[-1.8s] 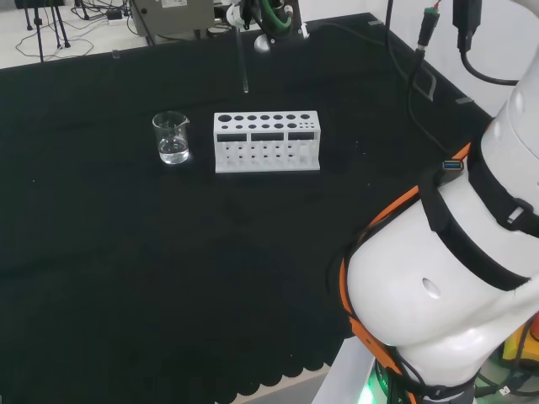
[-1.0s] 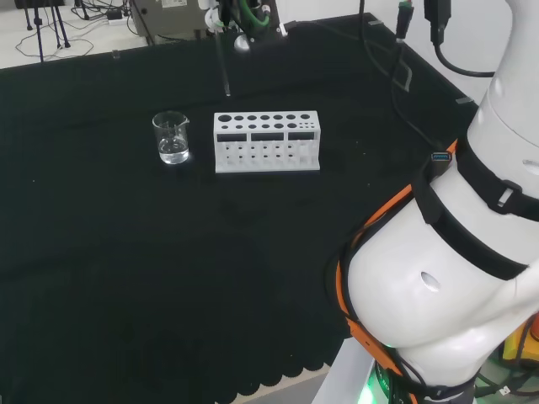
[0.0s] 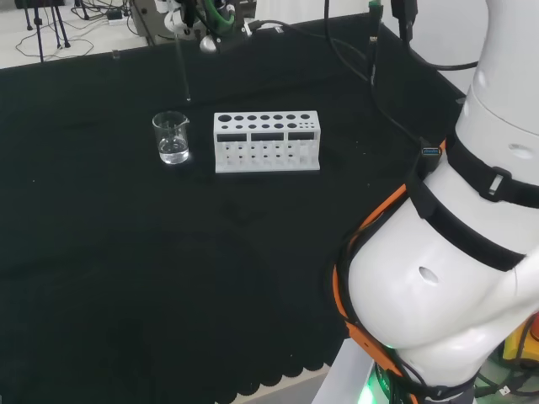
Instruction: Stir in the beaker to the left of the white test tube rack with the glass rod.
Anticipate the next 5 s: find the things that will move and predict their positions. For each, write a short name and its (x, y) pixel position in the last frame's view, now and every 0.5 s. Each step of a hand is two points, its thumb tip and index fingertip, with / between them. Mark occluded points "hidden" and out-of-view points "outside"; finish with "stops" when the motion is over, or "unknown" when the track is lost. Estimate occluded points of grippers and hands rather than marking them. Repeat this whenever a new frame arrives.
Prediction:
glass rod: (181, 60) (174, 66) (166, 73) (162, 82) (163, 96) (169, 101) (172, 106) (161, 114) (160, 109) (165, 112) (166, 115)
white robot hand: (179, 29)/(171, 25) (172, 35)/(164, 32) (166, 42)/(158, 39) (162, 52)/(154, 49) (164, 65)/(156, 62) (169, 71)/(161, 68) (173, 77)/(165, 73) (161, 85)/(153, 82) (160, 79)/(152, 76) (166, 83)/(158, 79) (166, 87)/(159, 83)

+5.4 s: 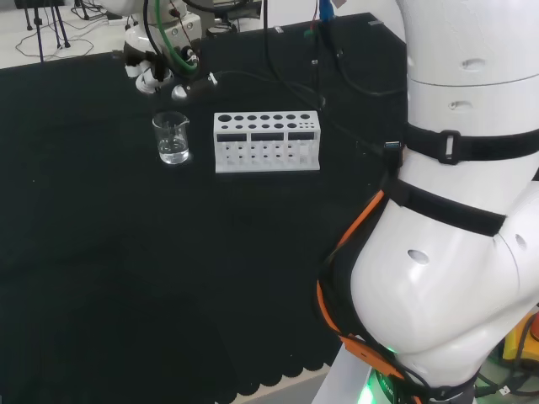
glass rod: (155, 117) (168, 110) (172, 114) (171, 116) (168, 116) (174, 113) (176, 112) (167, 113) (160, 112) (163, 114) (167, 116)
white robot hand: (151, 89)/(143, 86) (168, 81)/(161, 77) (174, 85)/(166, 82) (173, 88)/(165, 84) (168, 87)/(161, 84) (175, 84)/(167, 80) (178, 82)/(170, 79) (167, 83)/(160, 80) (158, 82)/(151, 79) (163, 85)/(155, 82) (167, 88)/(159, 84)

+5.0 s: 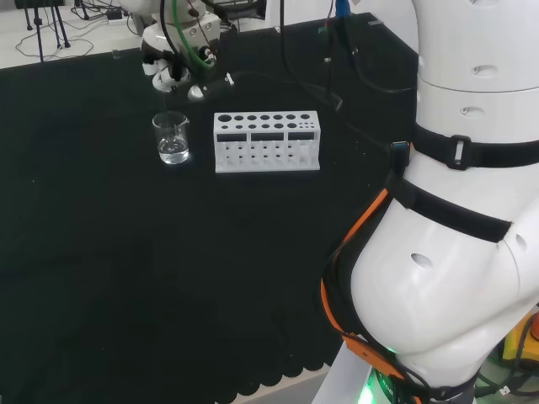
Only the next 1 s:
white robot hand: (167, 88)/(159, 84) (158, 80)/(150, 77) (171, 79)/(163, 76)

